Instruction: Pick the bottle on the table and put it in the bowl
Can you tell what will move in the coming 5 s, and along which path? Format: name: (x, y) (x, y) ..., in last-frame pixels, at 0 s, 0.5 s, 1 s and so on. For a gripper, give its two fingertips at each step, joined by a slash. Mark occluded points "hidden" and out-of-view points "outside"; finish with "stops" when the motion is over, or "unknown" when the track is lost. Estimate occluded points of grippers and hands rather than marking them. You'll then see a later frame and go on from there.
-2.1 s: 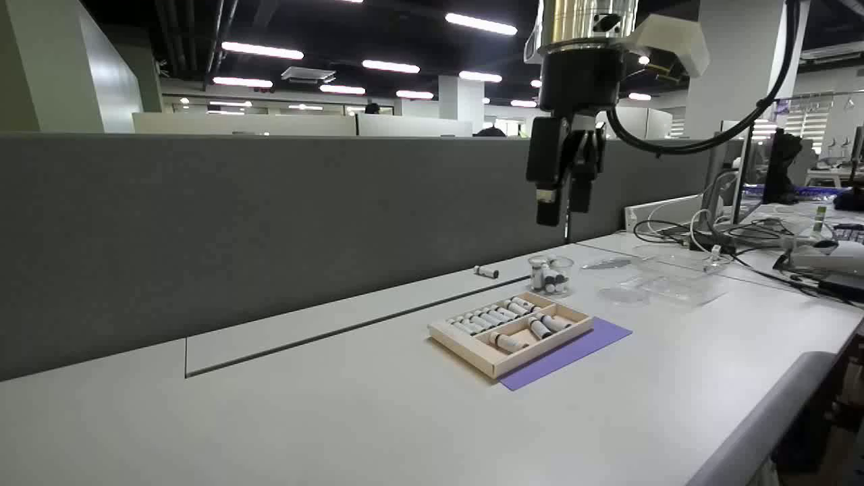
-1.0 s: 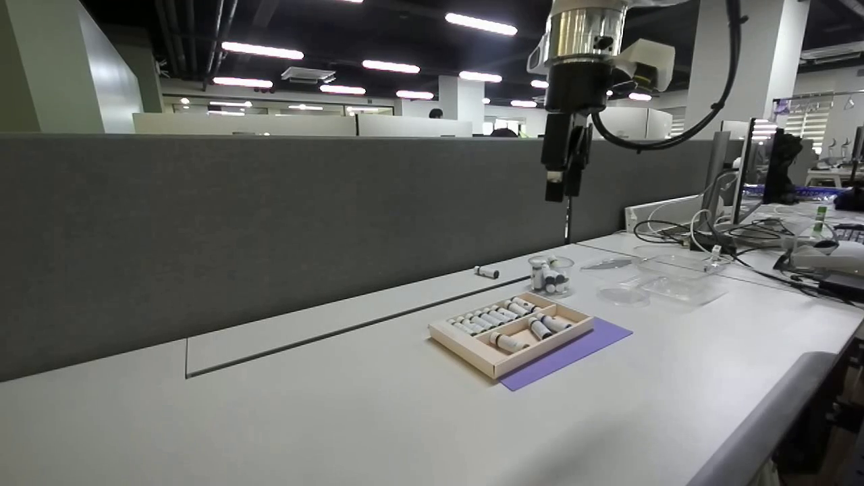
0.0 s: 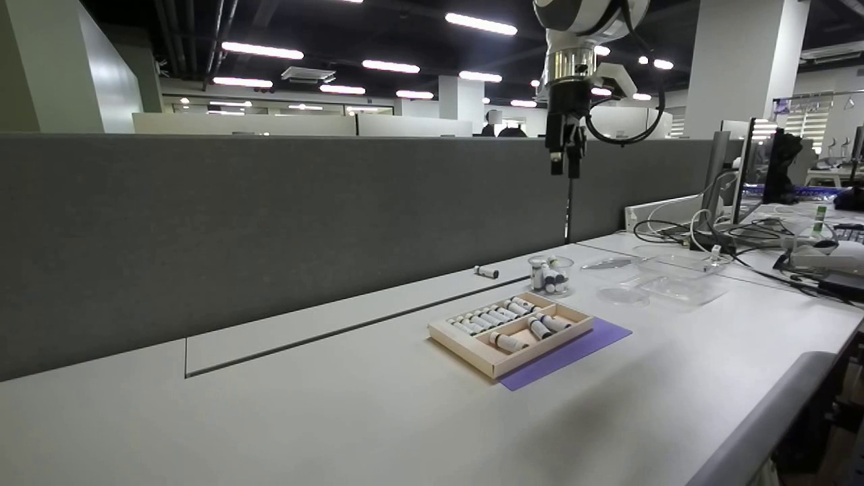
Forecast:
gripper: (572, 178)/(558, 175) (572, 177)/(557, 175) (567, 169)/(554, 167) (547, 171)/(532, 174) (523, 177)/(506, 182) (522, 176)/(504, 181) (521, 180)/(504, 185) (513, 213)/(497, 219) (511, 237)/(494, 244) (512, 256)/(494, 263) (510, 262)/(494, 270)

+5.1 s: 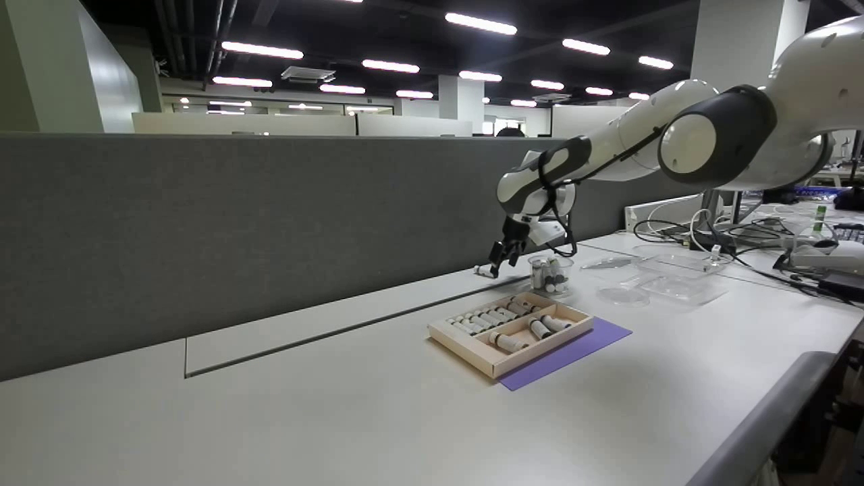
small white bottle with dark cap: (486, 273) (486, 273) (486, 273) (486, 273) (486, 273) (483, 274) (481, 266) (460, 232) (474, 234) (499, 240) (562, 250)
gripper: (511, 265)/(495, 273) (507, 269)/(499, 274) (506, 269)/(499, 274) (509, 268)/(497, 280) (501, 270)/(493, 280) (494, 275)/(491, 279) (492, 269)/(489, 272) (471, 234)/(468, 236) (473, 227)/(470, 226) (511, 241)/(510, 237) (573, 245)/(572, 240)

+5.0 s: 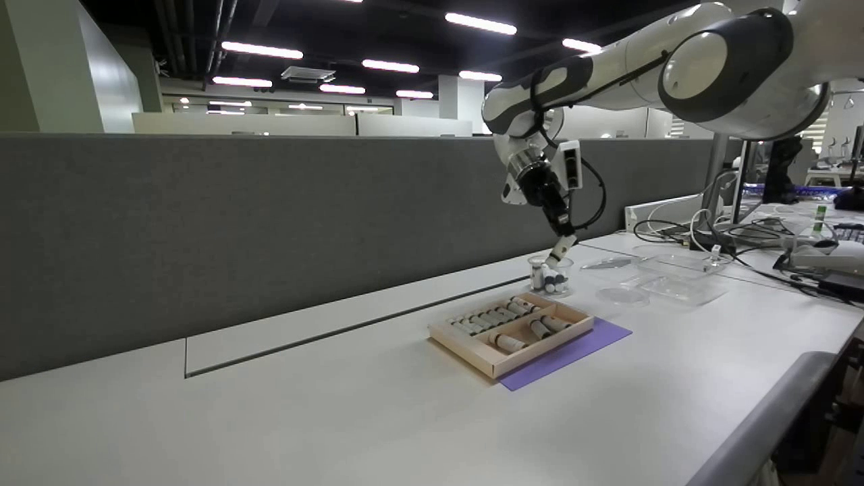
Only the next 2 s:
small white bottle with dark cap: (562, 250) (607, 222) (587, 224) (570, 237) (558, 256)
gripper: (573, 245)/(572, 240) (617, 215)/(617, 211) (605, 205)/(606, 205) (564, 234)/(563, 235) (563, 247)/(562, 249)

